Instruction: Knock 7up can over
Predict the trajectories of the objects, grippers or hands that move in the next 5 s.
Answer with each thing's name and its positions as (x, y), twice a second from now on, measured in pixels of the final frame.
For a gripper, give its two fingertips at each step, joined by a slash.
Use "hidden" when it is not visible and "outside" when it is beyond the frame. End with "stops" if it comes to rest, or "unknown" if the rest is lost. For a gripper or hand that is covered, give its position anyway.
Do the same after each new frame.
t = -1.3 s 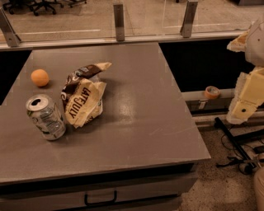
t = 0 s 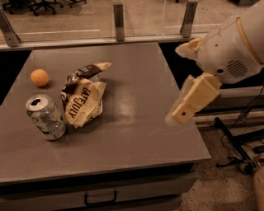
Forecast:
silver-green 7up can: (46, 117) (46, 117) (46, 117) (46, 117) (46, 117) (46, 117) (46, 117) (45, 118) (36, 122) (36, 122) (58, 111)
brown Late July chip bag: (84, 95) (84, 95) (84, 95) (84, 95) (84, 95) (84, 95) (84, 95) (84, 95) (84, 95) (85, 94) (90, 91)
robot gripper with yellow fingers: (168, 122)/(176, 50) (136, 120)/(151, 49) (119, 125)/(138, 53) (103, 136)/(124, 63) (76, 150)/(98, 75) (52, 159)/(74, 83) (40, 160)/(59, 87) (31, 157)/(45, 92) (22, 148)/(35, 102) (26, 136)/(37, 104) (48, 124)/(59, 94)

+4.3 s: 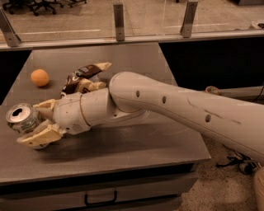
silver-green 7up can: (28, 126) (51, 115) (84, 108) (113, 103) (121, 101) (117, 106) (115, 111) (112, 116) (104, 124) (98, 128) (99, 127)
brown Late July chip bag: (84, 95) (89, 92) (91, 90) (92, 89) (93, 89) (92, 89) (92, 89) (90, 90) (90, 92) stops
robot gripper with yellow fingers: (18, 141)/(30, 108) (41, 128)/(52, 97) (72, 121)/(84, 90) (100, 117)/(111, 86) (111, 114)/(119, 85) (108, 121)/(114, 91) (112, 127)/(116, 97) (110, 132)/(113, 103) (107, 146)/(111, 103) (104, 158)/(109, 98) (103, 164)/(109, 94)

